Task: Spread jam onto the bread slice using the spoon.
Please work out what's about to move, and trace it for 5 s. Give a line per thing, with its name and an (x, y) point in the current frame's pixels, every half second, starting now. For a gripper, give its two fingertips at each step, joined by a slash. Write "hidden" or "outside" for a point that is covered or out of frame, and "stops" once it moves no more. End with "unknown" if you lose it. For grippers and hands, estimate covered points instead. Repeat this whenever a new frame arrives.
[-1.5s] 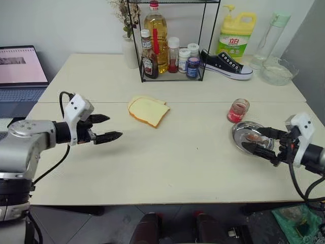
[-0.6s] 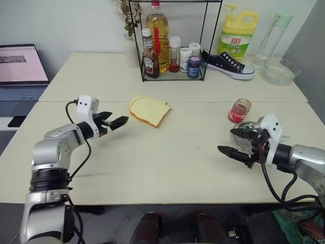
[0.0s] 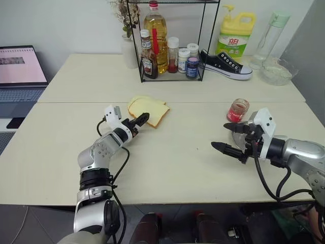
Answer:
white bread slice: (149, 111) (163, 123) (178, 136) (184, 151) (177, 151) stops
left gripper: (149, 114)/(141, 120) (158, 121)/(153, 125) (168, 128)/(165, 131) (175, 142)/(173, 144) (167, 144)/(165, 144) (156, 154)/(148, 142) (180, 136)/(175, 113) (204, 138)/(201, 112) (207, 136)/(202, 111) stops
right gripper: (211, 143)/(223, 125) (216, 143)/(228, 125) (222, 143)/(234, 125) (224, 147)/(237, 128) (223, 157)/(234, 137) (233, 160)/(246, 143) (264, 141)/(284, 139) (275, 134)/(278, 138) (274, 125)/(279, 136) (269, 123)/(275, 134) (268, 127)/(270, 133)

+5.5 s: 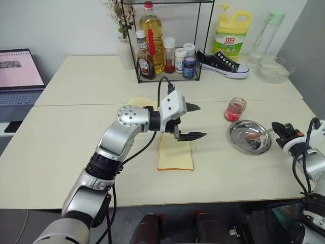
metal spoon: (264, 133) (255, 118) (247, 103) (241, 99) (242, 100) (248, 98) (261, 90) (257, 76) (207, 112) (175, 144) (173, 139)
left gripper: (207, 134)/(201, 108) (207, 127)/(199, 103) (207, 121)/(198, 97) (207, 118)/(198, 95) (208, 118)/(199, 95) (209, 118)/(201, 94) (209, 117)/(201, 93) (189, 119)/(180, 96) (169, 154)/(157, 132) (150, 175)/(136, 154) (152, 169)/(139, 148)
right gripper: (272, 124)/(274, 128) (259, 108)/(261, 112) (247, 92)/(249, 96) (239, 88)/(242, 92) (243, 88)/(246, 93) (255, 84)/(257, 89) (271, 78)/(272, 83) (270, 63)/(272, 70) (209, 97)/(212, 102) (170, 132)/(172, 135) (166, 127)/(169, 130)

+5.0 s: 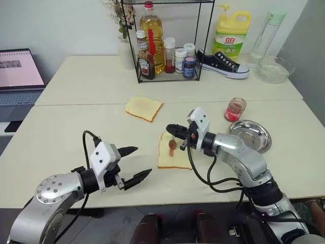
metal spoon: (173, 139) (177, 132) (179, 137) (182, 129) (179, 134) (178, 141) (180, 142) (183, 139) (184, 136) (181, 139) (184, 142)
left gripper: (152, 169)/(139, 148) (154, 165)/(141, 144) (155, 164)/(142, 143) (154, 163)/(141, 142) (153, 162)/(141, 141) (153, 162)/(141, 141) (154, 162)/(143, 140) (155, 161)/(143, 140) stops
right gripper: (166, 127)/(169, 130) (170, 121)/(172, 124) (171, 127)/(173, 130) (175, 117)/(177, 120) (177, 120)/(179, 123) (178, 126)/(180, 129) (180, 127)/(182, 130) (184, 124)/(186, 127) (185, 122)/(187, 125) (183, 126)/(185, 129) (187, 132)/(189, 135)

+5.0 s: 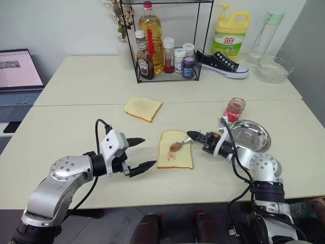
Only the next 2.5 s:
metal spoon: (184, 142) (186, 148) (200, 118) (255, 119) (259, 128) (262, 134)
left gripper: (157, 161)/(146, 140) (158, 160)/(147, 139) (163, 138)/(152, 115) (205, 139)/(199, 113) (210, 142)/(206, 116) (213, 144)/(211, 118)
right gripper: (187, 132)/(189, 135) (188, 137)/(190, 139) (205, 107)/(207, 110) (263, 109)/(265, 113) (269, 119)/(270, 125) (278, 125)/(279, 135)

